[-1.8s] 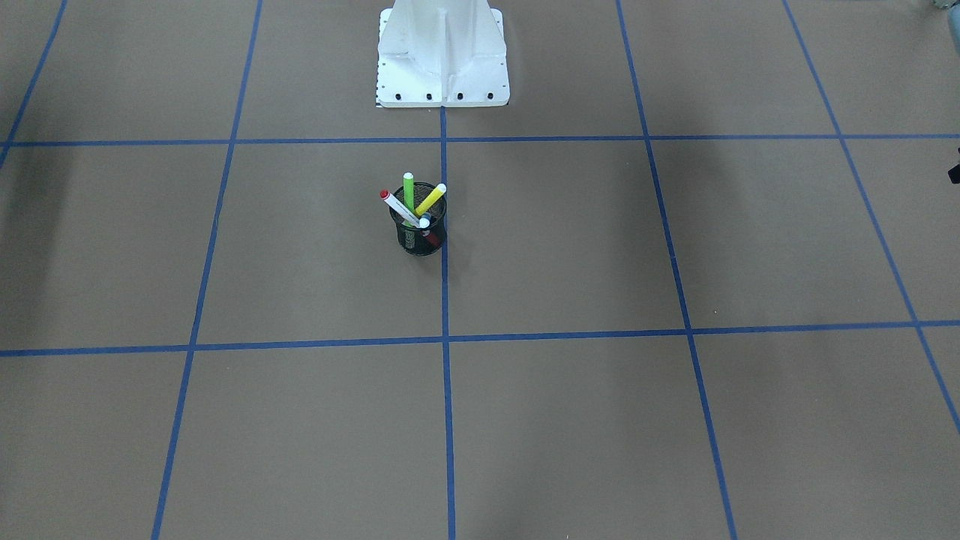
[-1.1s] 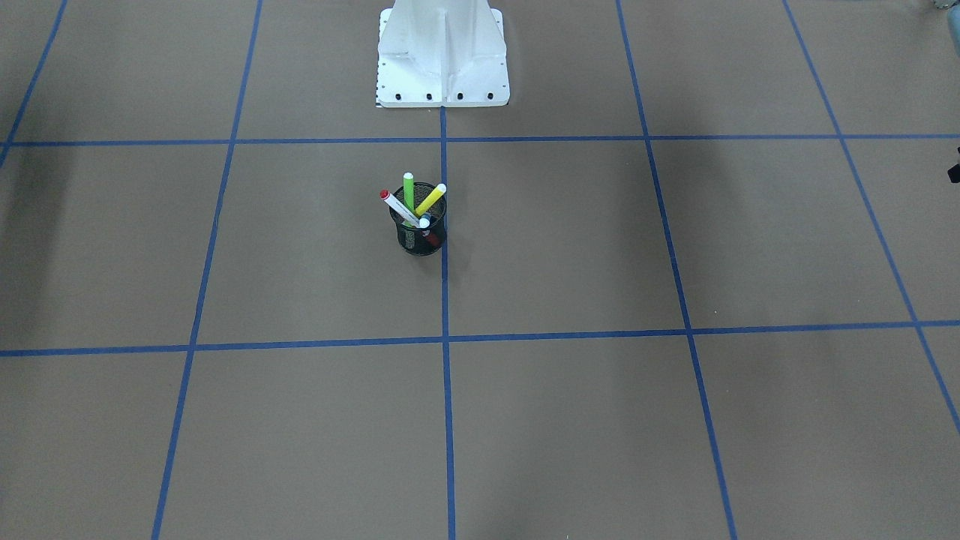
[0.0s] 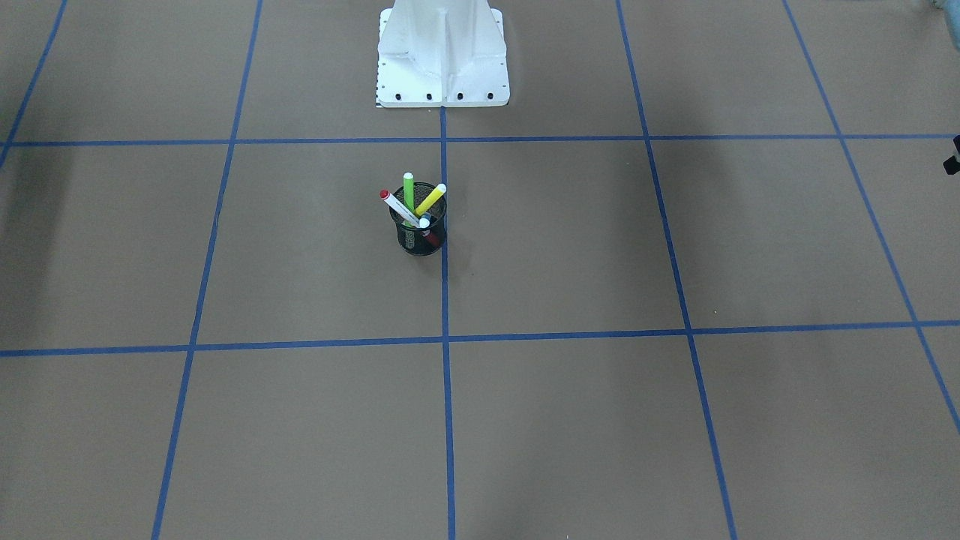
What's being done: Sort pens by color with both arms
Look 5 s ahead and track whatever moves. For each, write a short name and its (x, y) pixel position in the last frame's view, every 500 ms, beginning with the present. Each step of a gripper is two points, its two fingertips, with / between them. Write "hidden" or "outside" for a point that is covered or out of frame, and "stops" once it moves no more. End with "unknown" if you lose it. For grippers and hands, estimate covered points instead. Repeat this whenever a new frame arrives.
robot's right gripper: outside outside (60, 224)/(3, 251) (213, 215)/(160, 235) (342, 198)/(288, 217) (423, 202)/(370, 218) (449, 228)/(409, 241) (435, 223)/(404, 234) stops

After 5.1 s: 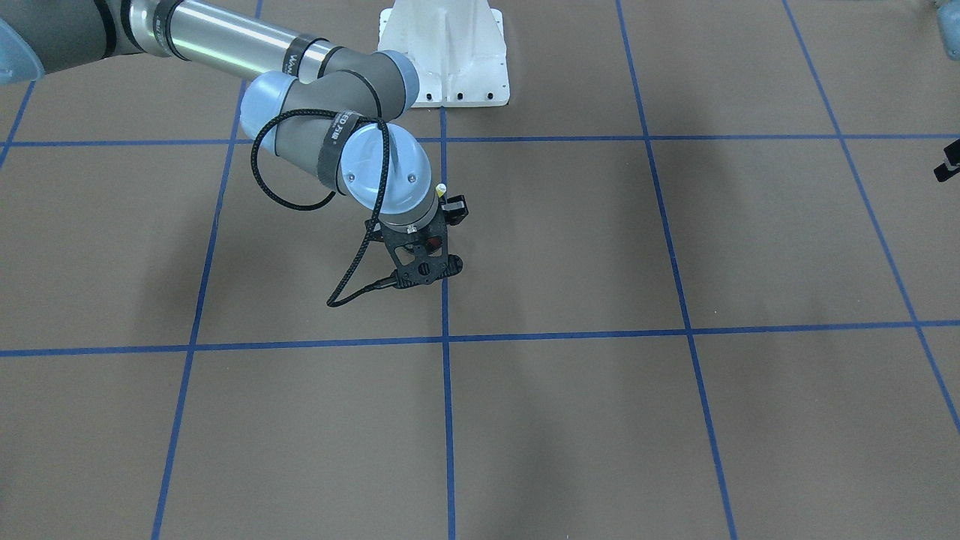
blue pen: hidden hidden hidden hidden hidden hidden hidden (348, 225) (278, 293) (204, 372) (220, 411)
robot's right gripper: (439, 226)/(411, 233) (435, 225)/(410, 232) (434, 225)/(412, 231) (433, 224)/(413, 229) (430, 221)/(419, 224) (431, 210)/(421, 213) (421, 194)/(409, 197) (359, 200)/(346, 204) (274, 270)/(260, 274) (193, 337)/(176, 340) (220, 386)/(204, 387)

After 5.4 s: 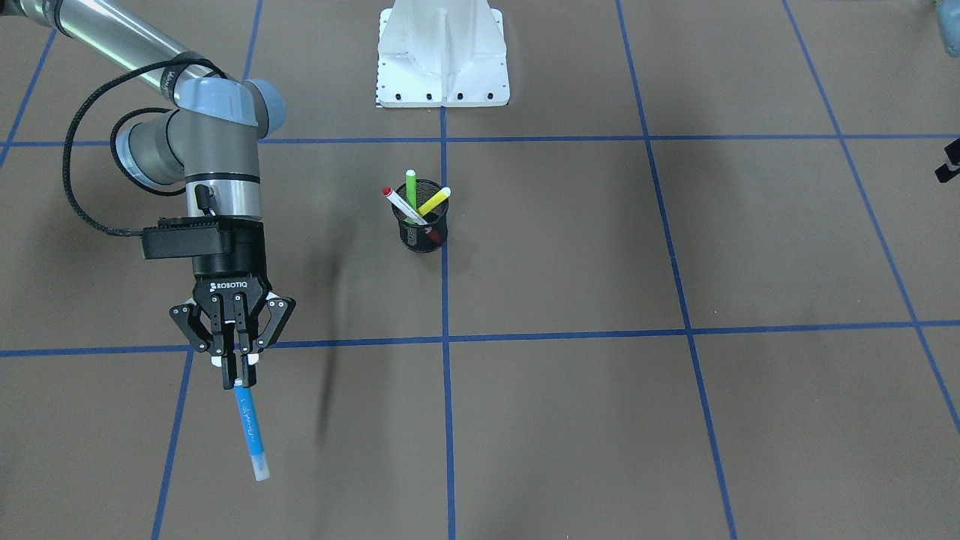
blue pen: (250, 429) (251, 415) (252, 401) (252, 392) (255, 390) (263, 389) (270, 389) stops
robot's left gripper: outside/(942, 178) outside/(942, 178) outside/(942, 177) outside/(942, 176) outside/(942, 175) outside/(941, 175) outside/(908, 180) (838, 183)/(788, 188) (673, 179)/(622, 190) (552, 167)/(496, 181) (480, 170)/(420, 185)
robot's right gripper: (247, 388)/(233, 389) (254, 379)/(241, 379) (248, 366)/(236, 366) (251, 356)/(239, 356) (259, 352)/(229, 353) (278, 334)/(215, 340) (254, 327)/(189, 339) (176, 328)/(114, 344) (97, 302)/(41, 320) (44, 291)/outside (31, 288)/outside

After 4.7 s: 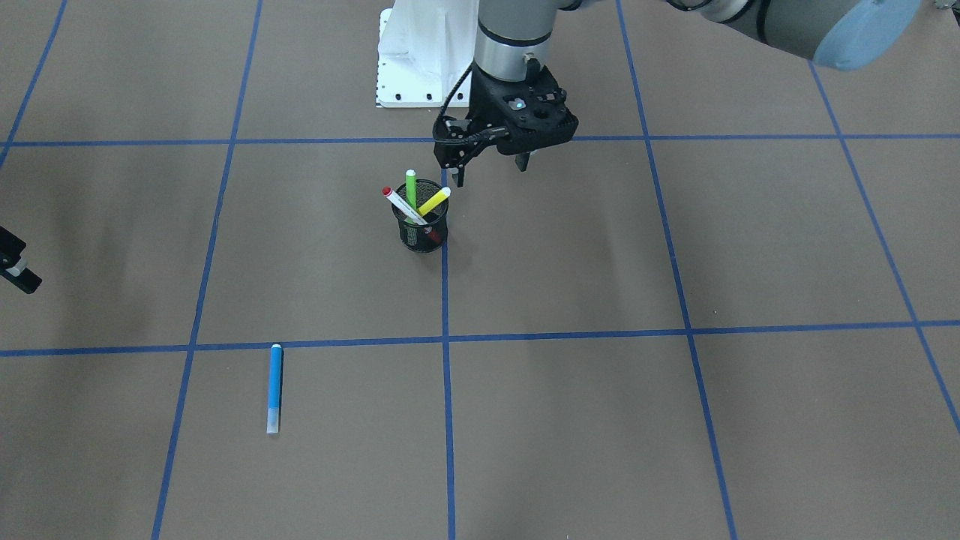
red and white marker: (413, 214) (413, 214) (413, 214) (413, 214) (413, 214) (413, 214) (412, 214) (412, 213) (411, 212) (419, 216) (437, 226)
robot's left gripper: (519, 169)/(462, 183) (463, 167)/(403, 185) (425, 171)/(366, 196) (417, 175)/(363, 201) (415, 182)/(364, 209) (417, 183)/(368, 209) (412, 186)/(369, 209) (410, 195)/(385, 209) (408, 197)/(391, 207) (401, 188)/(392, 193) (404, 169)/(394, 174)

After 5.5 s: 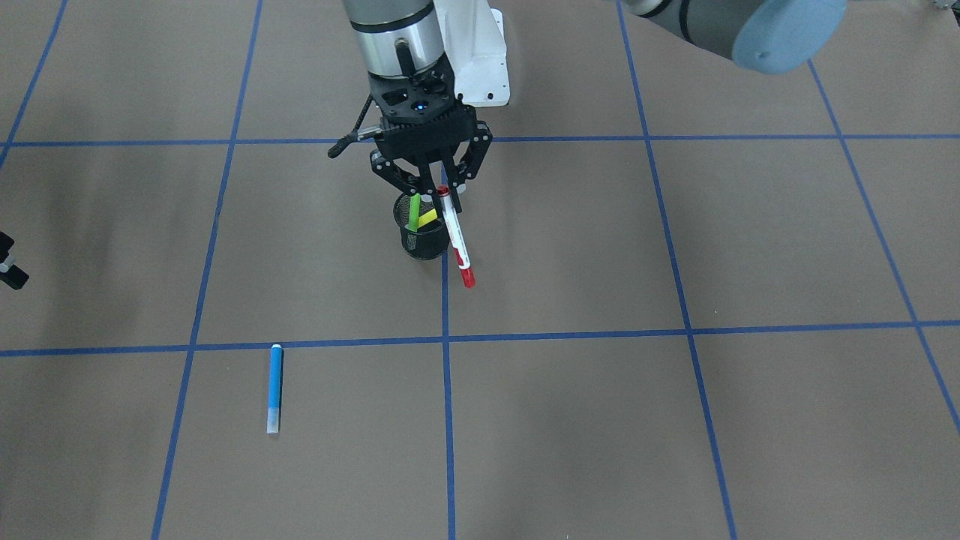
red and white marker: (456, 237) (427, 310) (398, 382) (379, 412) (369, 403) (360, 395) stops
robot's left gripper: (454, 210)/(441, 213) (445, 334)/(432, 335) (405, 391)/(392, 392) (374, 380)/(362, 380) (366, 373)/(354, 374) (364, 367)/(352, 368) (378, 362)/(334, 363) (388, 358)/(321, 358) (493, 352)/(424, 350) (651, 334)/(579, 326) (788, 327)/(715, 313)
robot's right gripper: (22, 285)/outside (23, 288)/outside (28, 291)/outside (29, 293)/outside (28, 294)/outside (28, 295)/outside (28, 296)/outside (35, 299)/outside (107, 300)/(50, 315) (258, 267)/(209, 277) (406, 192)/(353, 198)

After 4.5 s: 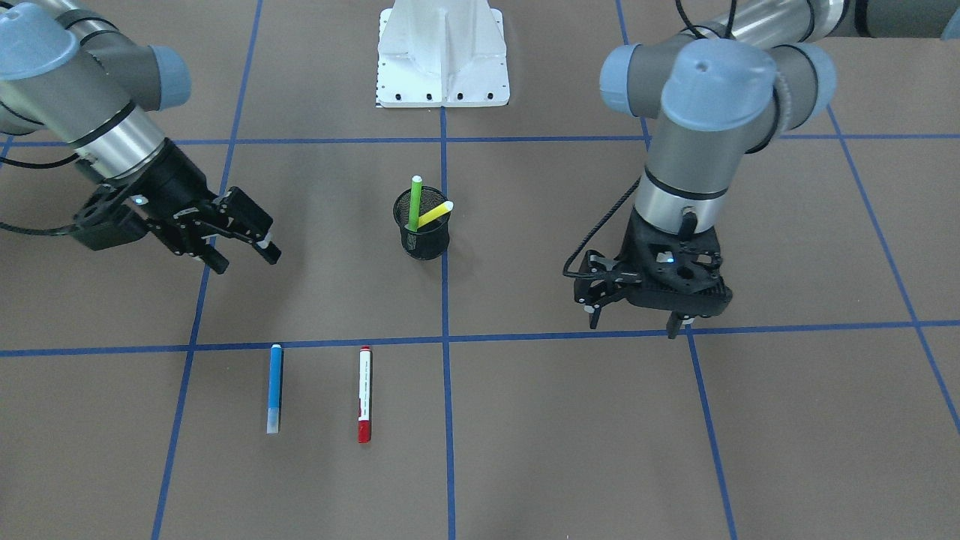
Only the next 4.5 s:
green pen: (414, 213) (414, 213) (414, 213) (414, 213) (414, 213) (414, 213) (413, 216) (413, 219) (404, 214) (390, 202)
yellow pen: (429, 216) (429, 216) (429, 216) (429, 216) (429, 216) (429, 216) (426, 225) (424, 234) (422, 242) (419, 249)
black mesh pen cup: (423, 224) (423, 224) (423, 224) (423, 224) (423, 224) (423, 224) (420, 231) (418, 238) (416, 245) (415, 250)
robot's left gripper: (664, 334)/(593, 324) (803, 326)/(729, 311) (890, 311)/(816, 294) (893, 308)/(820, 291) (892, 306)/(818, 290) (891, 306)/(818, 290) (890, 306)/(816, 290) (888, 306)/(815, 291) (881, 306)/(809, 293) (867, 303)/(796, 290)
robot's right gripper: (274, 261)/(225, 270) (416, 186)/(362, 191) (444, 161)/(391, 165) (443, 166)/(393, 172) (442, 177)/(398, 182) (436, 184)/(398, 189) (420, 190)/(410, 191) (419, 193)/(409, 194) (405, 190)/(393, 192) (383, 162)/(369, 164)

